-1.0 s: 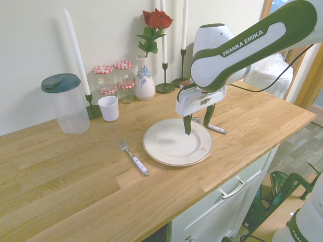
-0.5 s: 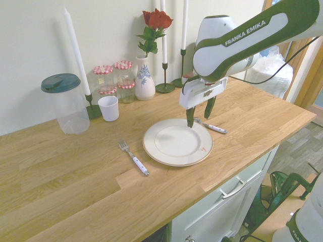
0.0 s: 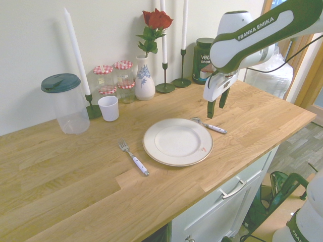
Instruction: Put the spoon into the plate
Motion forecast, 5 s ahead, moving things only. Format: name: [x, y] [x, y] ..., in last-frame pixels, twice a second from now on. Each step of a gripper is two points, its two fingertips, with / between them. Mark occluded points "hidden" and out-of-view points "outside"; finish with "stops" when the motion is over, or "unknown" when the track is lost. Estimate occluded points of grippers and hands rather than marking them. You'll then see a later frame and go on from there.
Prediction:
spoon with white handle: [210, 126] [210, 126] [210, 126] [210, 126] [210, 126] [210, 126] [210, 124] [211, 121] [206, 107] [175, 112] [170, 125]
robot gripper: [210, 118]/[221, 107] [208, 128]/[217, 116] [206, 127]/[215, 115] [210, 126]/[220, 114] [211, 130]/[221, 118] [211, 130]/[217, 122] [212, 128]/[216, 124] [213, 124]/[216, 121] [208, 111]/[212, 107] [175, 116]/[180, 114] [170, 129]/[175, 127]

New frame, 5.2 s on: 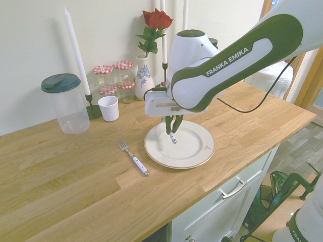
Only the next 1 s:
spoon with white handle: [169, 131] [171, 139] [170, 143]
robot gripper: [169, 134]/[174, 133] [170, 142]/[176, 141] [170, 146]/[176, 145]

